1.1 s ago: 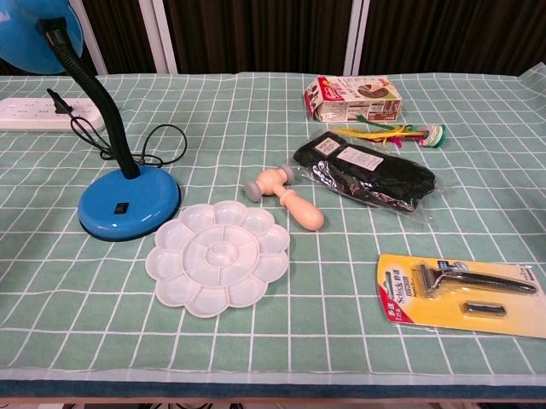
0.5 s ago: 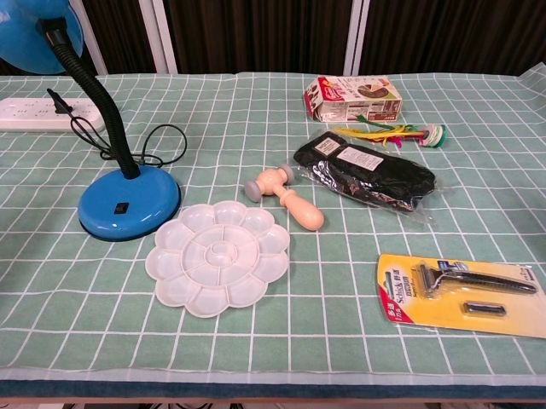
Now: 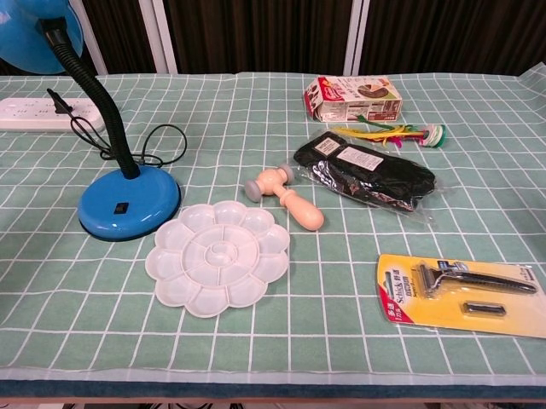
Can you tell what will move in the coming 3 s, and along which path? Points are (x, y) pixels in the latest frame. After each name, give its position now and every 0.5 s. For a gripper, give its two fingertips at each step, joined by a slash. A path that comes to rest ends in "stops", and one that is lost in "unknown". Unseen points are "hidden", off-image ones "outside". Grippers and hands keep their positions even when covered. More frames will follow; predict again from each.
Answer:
robot gripper: outside (29, 154)/(0, 183) (106, 202)/(59, 222) (117, 197)/(75, 216) (120, 205)/(80, 220) (119, 212)/(80, 222) outside

